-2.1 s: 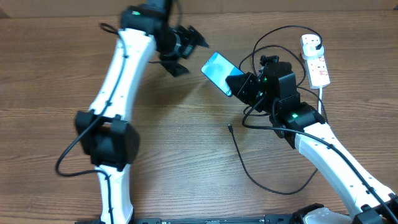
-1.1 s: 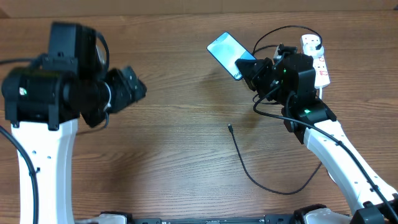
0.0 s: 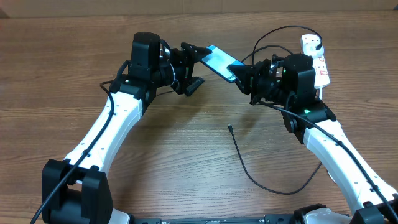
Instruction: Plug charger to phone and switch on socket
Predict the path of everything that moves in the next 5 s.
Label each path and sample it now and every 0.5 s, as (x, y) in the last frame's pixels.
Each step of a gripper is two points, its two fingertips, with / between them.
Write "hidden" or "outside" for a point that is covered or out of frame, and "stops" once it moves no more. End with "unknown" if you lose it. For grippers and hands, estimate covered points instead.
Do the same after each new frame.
blue-screen Galaxy phone: (223, 63) (218, 71) (217, 73) (215, 71) (213, 70) (210, 70) (204, 75) (198, 81) (189, 86) (178, 92) (179, 94)
robot's left gripper: (204, 77)/(209, 54) (210, 74)/(212, 57) (211, 72)/(212, 60) (211, 71)/(212, 61) (211, 70)/(212, 64) (212, 68)/(212, 68) (210, 67)/(210, 67) (194, 69)/(194, 69) (194, 97)/(194, 97) (179, 89)/(179, 89) (181, 88)/(181, 88)
robot's right gripper: (229, 70)/(229, 70) (222, 74)/(222, 74) (220, 76)/(220, 76) (220, 77)/(220, 77) (220, 76)/(220, 76) (219, 75)/(219, 80) (216, 66)/(218, 92) (232, 78)/(243, 101) (244, 90)/(263, 109) (245, 91)/(265, 110) (244, 97)/(265, 115)

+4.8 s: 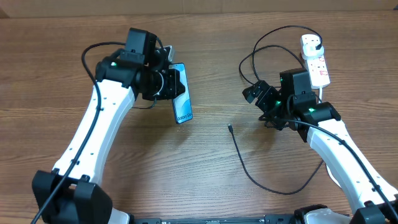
blue-screen Galaxy phone: (180, 93) (176, 96) (172, 98) (174, 93) (188, 73) (200, 61) (199, 65) (197, 70) (191, 79) (186, 85) (185, 85)
robot's left gripper: (181, 90)/(181, 90) (174, 88)/(174, 88) (170, 95)/(170, 95) (171, 92)/(171, 92) (198, 64)/(198, 64) (201, 59)/(201, 59) (201, 61)/(201, 61) (209, 65)/(209, 65) (189, 80)/(189, 80) (184, 83)/(184, 83) (183, 83)/(184, 83)
robot's right gripper: (245, 93)/(265, 112) (234, 105)/(256, 120) (232, 108)/(254, 123) (227, 111)/(249, 125) (229, 115)/(254, 123) (234, 117)/(260, 124) (235, 120)/(262, 126) (236, 121)/(263, 128) (239, 120)/(266, 127) (235, 125)/(258, 129) (230, 134)/(255, 136)

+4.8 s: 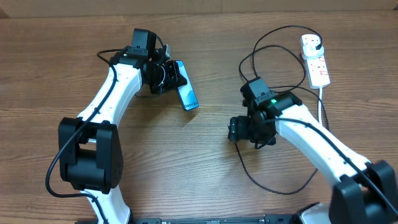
blue-screen Galaxy phone: (185, 85) (185, 85) (185, 85) (185, 85) (187, 84) (192, 79) (183, 73) (185, 73) (188, 74) (193, 74) (195, 67)
robot's left gripper: (184, 83)/(184, 83) (183, 83)/(184, 83) (183, 83)/(184, 83) (183, 83)/(184, 83) (185, 81)/(186, 81) (189, 77)/(190, 77) (179, 70)/(179, 70) (186, 71)/(187, 71) (189, 71)/(190, 71) (194, 71)/(194, 71) (198, 63)/(198, 63)
robot's right gripper: (231, 138)/(256, 140) (228, 136)/(253, 135) (230, 137)/(255, 134) (219, 118)/(247, 115) (220, 121)/(247, 118) (219, 120)/(247, 117) (220, 120)/(249, 120) (230, 96)/(246, 107) (233, 85)/(240, 97) (231, 84)/(238, 96) (232, 90)/(243, 101)

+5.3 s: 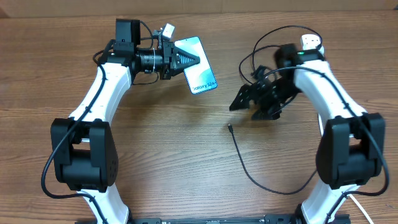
blue-screen Galaxy phone: (196, 65) (187, 62) (181, 61) (176, 60) (170, 59) (170, 60) (170, 61) (170, 62) (170, 62) (170, 57) (170, 53)
black charging cable plug: (231, 128) (231, 128) hidden hidden hidden hidden hidden hidden hidden (221, 130) (213, 124)
robot's left gripper: (198, 61)/(198, 61) (188, 58)/(188, 58) (171, 55)/(171, 55) (171, 55)/(171, 55) (171, 56)/(171, 56) (170, 57)/(170, 56) (170, 58)/(170, 58) (170, 59)/(170, 59) (170, 59)/(170, 59) (171, 55)/(171, 55) (172, 48)/(172, 48)
robot's right gripper: (231, 112)/(252, 119) (230, 129)/(248, 127) (230, 128)/(242, 126) (232, 136)/(242, 134) (230, 131)/(238, 130) (231, 133)/(237, 131) (231, 133)/(236, 132) (232, 134)/(234, 133) (232, 134)/(232, 134) (226, 138)/(226, 138) (215, 129)/(215, 129)

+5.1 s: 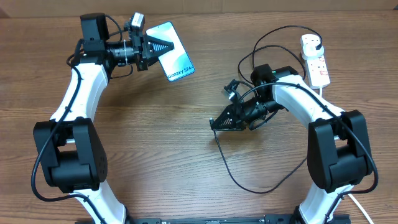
blue-screen Galaxy phone: (170, 52) (183, 56) (187, 60) (189, 62) stops
black charging cable plug: (211, 123) (206, 109) (206, 107) (207, 104) (207, 103) (200, 101) (199, 99) (203, 96) stops
robot's left gripper: (172, 48)/(172, 48) (184, 52)/(184, 52) (191, 56)/(191, 56) stops
robot's right gripper: (213, 128)/(213, 128) (209, 117)/(209, 117) (209, 113)/(209, 113) (209, 111)/(209, 111) (209, 110)/(209, 110) (203, 108)/(203, 108) (202, 106)/(202, 106) (205, 102)/(205, 102) (204, 102)/(204, 102) (203, 102)/(203, 102) (201, 104)/(201, 104)

